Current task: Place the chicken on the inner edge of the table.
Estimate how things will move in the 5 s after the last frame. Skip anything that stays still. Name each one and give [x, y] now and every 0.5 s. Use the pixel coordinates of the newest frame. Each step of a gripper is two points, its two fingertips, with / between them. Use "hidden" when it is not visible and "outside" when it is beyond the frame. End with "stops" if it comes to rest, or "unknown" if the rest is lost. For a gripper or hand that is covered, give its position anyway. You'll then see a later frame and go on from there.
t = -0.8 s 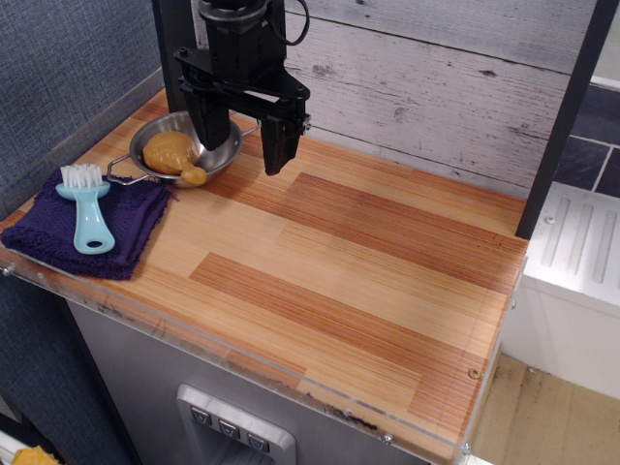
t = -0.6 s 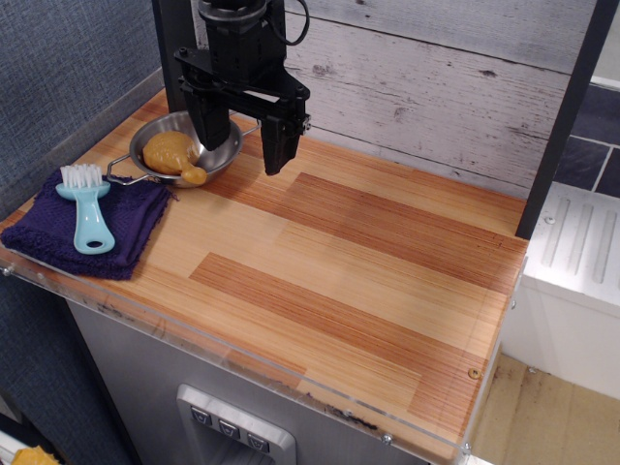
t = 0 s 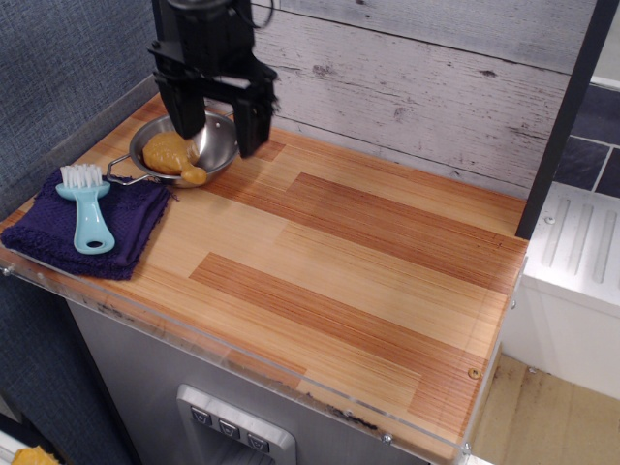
toy chicken drumstick: [172, 156] [172, 156] [172, 156] [167, 153] [178, 153] [230, 129] [317, 136] [386, 187] [415, 211] [415, 218] [425, 216]
black robot gripper: [190, 136]/[248, 155] [157, 119]/[213, 136] [137, 137]/[191, 153] [141, 159]/[193, 165] [153, 166]/[204, 171] [203, 138]/[260, 151] [285, 144]/[346, 162] [350, 195]/[411, 217] [376, 216]/[439, 240] [350, 196]/[415, 218] [296, 169]/[359, 189]

